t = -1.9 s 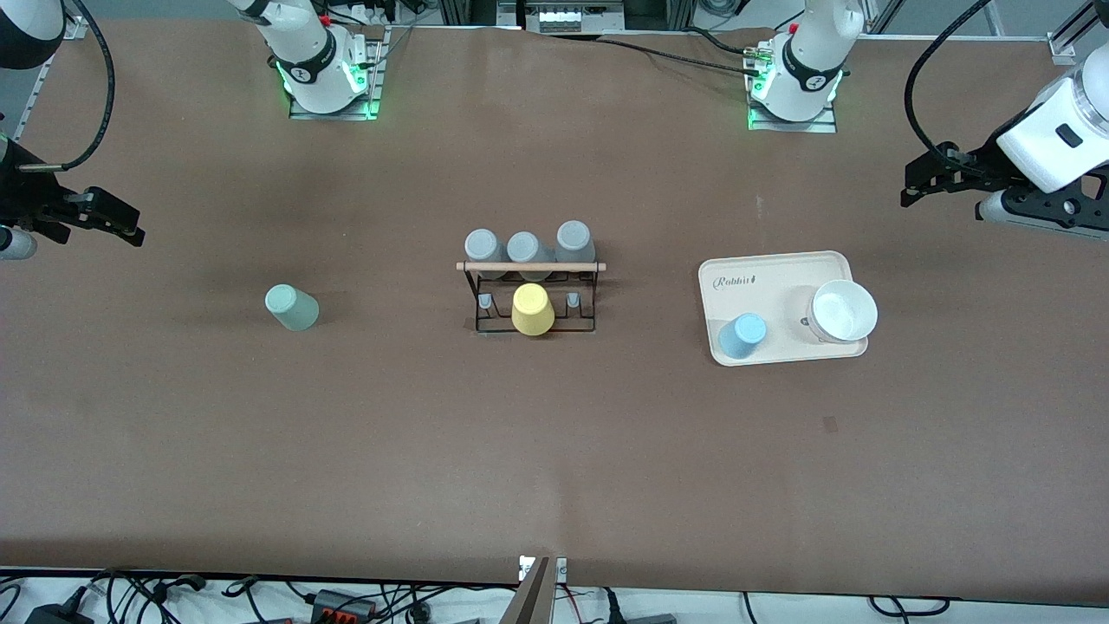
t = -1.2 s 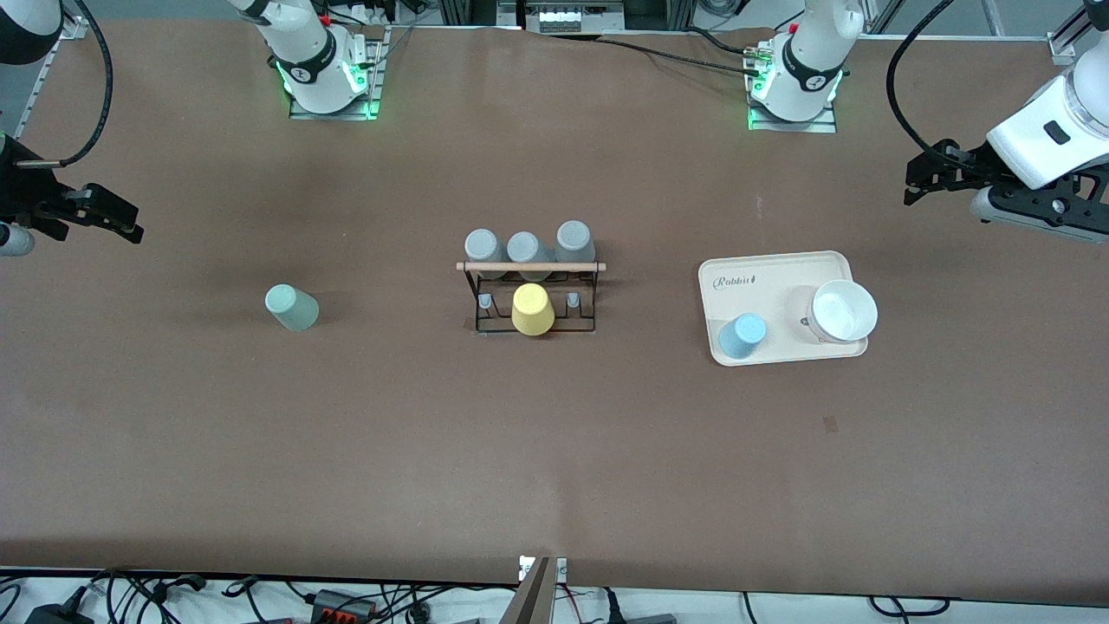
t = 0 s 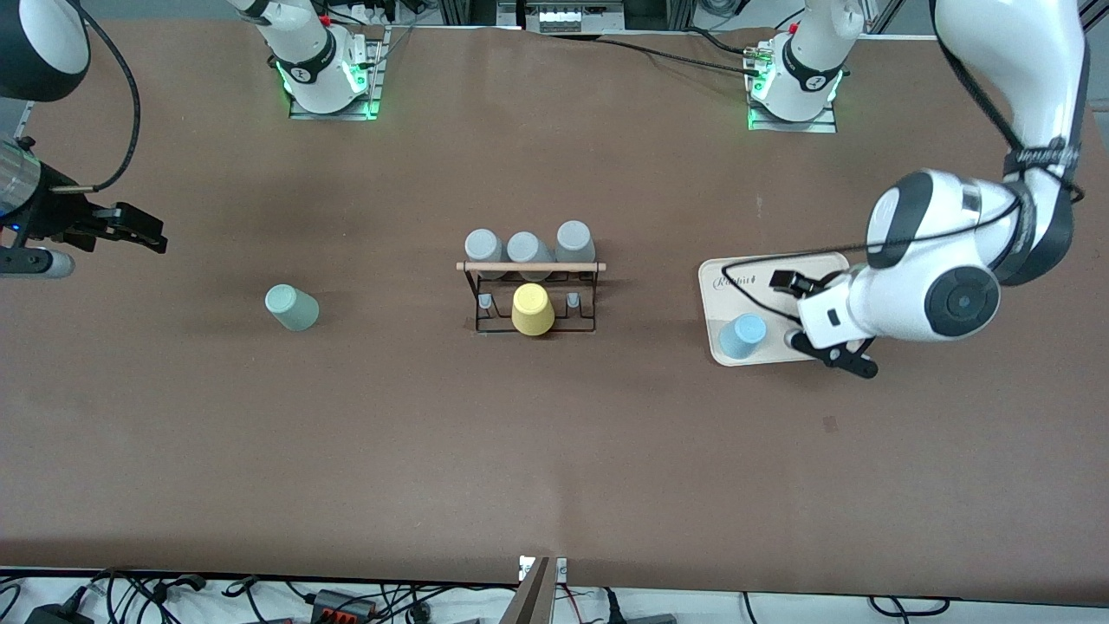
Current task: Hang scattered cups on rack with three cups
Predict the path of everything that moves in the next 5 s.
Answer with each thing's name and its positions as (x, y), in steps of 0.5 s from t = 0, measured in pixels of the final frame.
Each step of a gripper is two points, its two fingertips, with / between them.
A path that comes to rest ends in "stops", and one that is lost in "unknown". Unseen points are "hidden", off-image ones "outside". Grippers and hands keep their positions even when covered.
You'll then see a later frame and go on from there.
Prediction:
light blue cup: (743, 335) (743, 335) (743, 335) (743, 335) (743, 335) (743, 335) hidden hidden hidden (580, 309) hidden
robot's left gripper: (782, 276)/(832, 295) (759, 294)/(805, 309) (750, 301)/(795, 315) (733, 308)/(777, 324) (733, 310)/(777, 326) (734, 315)/(768, 328) (735, 324)/(765, 337) (674, 294)/(707, 310) (601, 274)/(637, 285) (577, 275)/(613, 287) (564, 282)/(598, 293)
robot's right gripper: (94, 245)/(160, 246) (106, 249)/(170, 251) (107, 250)/(170, 252) (107, 250)/(170, 252) (109, 251)/(173, 252) stops

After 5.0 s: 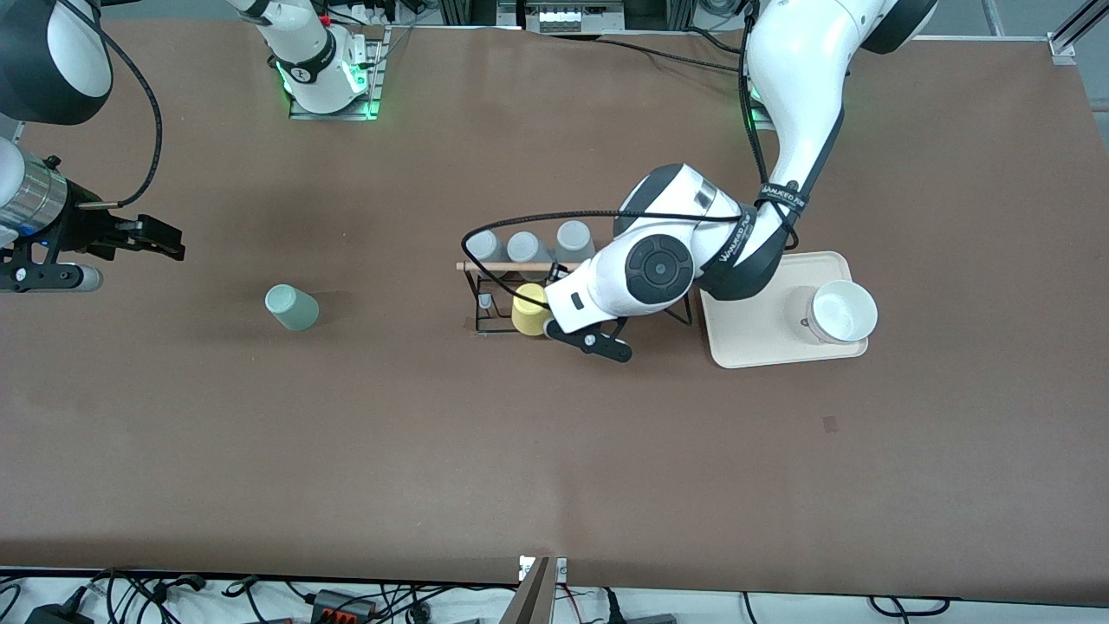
robot's left gripper: (565, 283)/(599, 294) (567, 291)/(600, 301) (587, 300)/(639, 313) (748, 282)/(805, 286) (776, 222)/(839, 232) (790, 203)/(855, 209) (849, 215)/(919, 214) (875, 226)/(944, 221) stops
robot's right gripper: (115, 254)/(179, 254) (115, 254)/(178, 254) (114, 254)/(177, 254) (116, 254)/(179, 254) (173, 272)/(234, 266) (220, 293)/(273, 289) (236, 303)/(285, 301) (249, 308)/(295, 306) (258, 310)/(303, 308) (259, 308)/(305, 306) (268, 307)/(299, 305)

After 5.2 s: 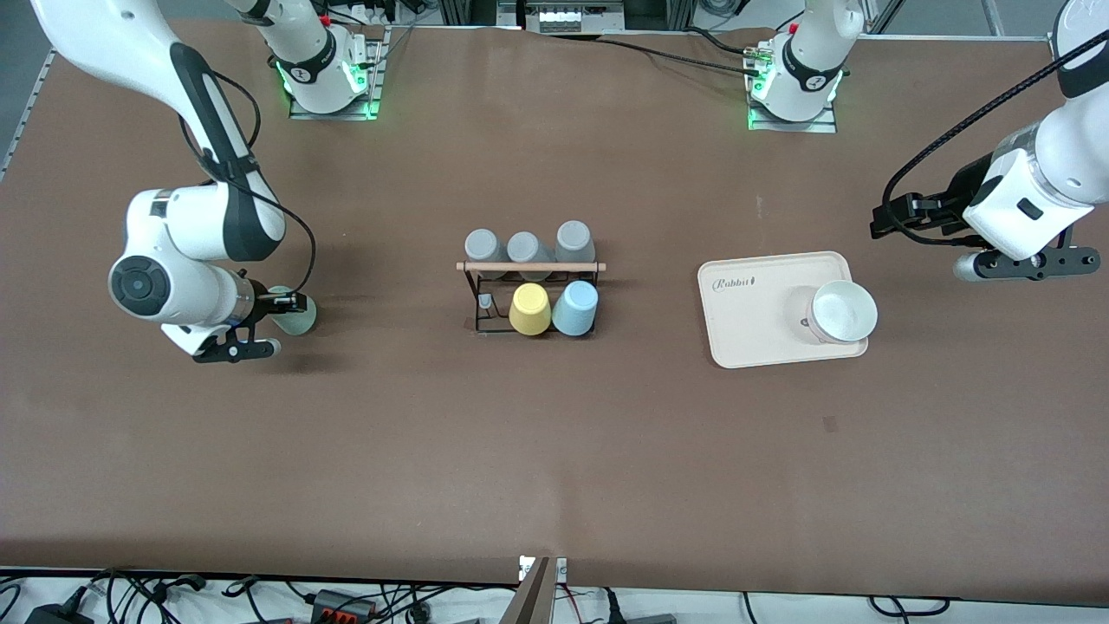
mint green cup: (289, 310) (348, 309) (406, 307) (465, 305) (481, 308) stops
robot's right gripper: (266, 309)/(298, 306) (301, 307)/(339, 297) (383, 295)/(421, 283) (439, 290)/(478, 288) (455, 292)/(491, 291) (460, 302)/(495, 300) (461, 307)/(500, 306) (438, 315)/(491, 314) (317, 328)/(375, 338) (226, 329)/(286, 340) (89, 312)/(155, 317)

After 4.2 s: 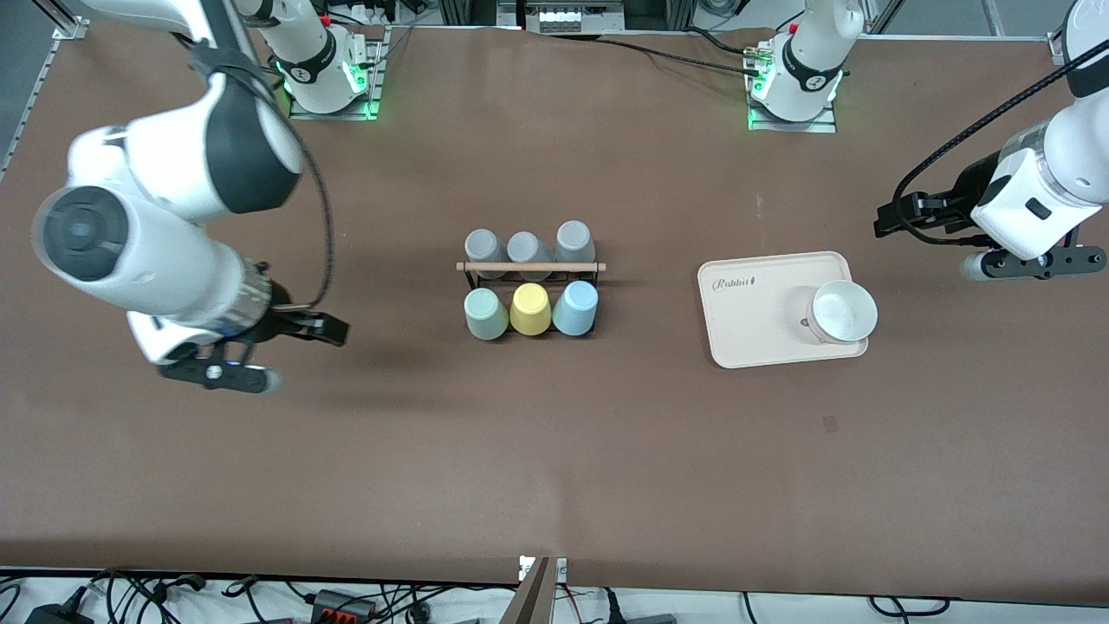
robot's left gripper: (879, 226)/(945, 221) (879, 226)/(945, 221) (879, 229)/(945, 224) (879, 229)/(945, 224) (879, 229)/(945, 224) (839, 232)/(899, 231) (724, 268)/(777, 274) (617, 304)/(667, 313) (620, 313)/(671, 320) (785, 261)/(849, 262) (865, 229)/(933, 222)
robot's right gripper: (275, 328)/(334, 339) (174, 318)/(237, 325) (50, 302)/(119, 305) (58, 291)/(128, 292) (86, 249)/(151, 249) (82, 246)/(148, 246) stops

